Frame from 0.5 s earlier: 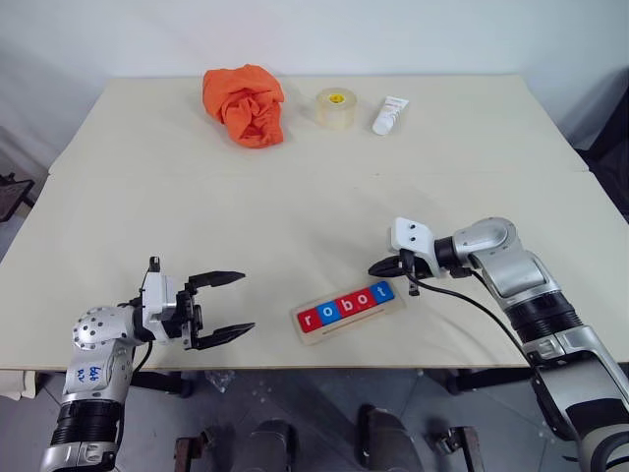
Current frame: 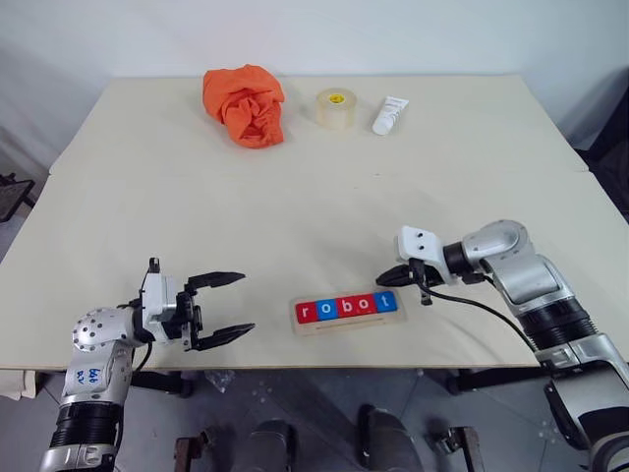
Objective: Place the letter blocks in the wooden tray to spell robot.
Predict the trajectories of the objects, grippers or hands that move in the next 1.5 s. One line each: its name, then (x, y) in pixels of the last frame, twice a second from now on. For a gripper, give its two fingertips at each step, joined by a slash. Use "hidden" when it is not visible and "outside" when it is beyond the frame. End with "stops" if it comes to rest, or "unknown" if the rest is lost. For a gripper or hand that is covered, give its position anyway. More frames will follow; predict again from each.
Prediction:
left gripper: (246, 275)/(255, 324) (245, 268)/(256, 315) (237, 260)/(250, 304) (227, 257)/(241, 300)
right gripper: (375, 280)/(376, 283) (384, 277)/(385, 282) (415, 265)/(416, 288) (453, 271)/(455, 317)

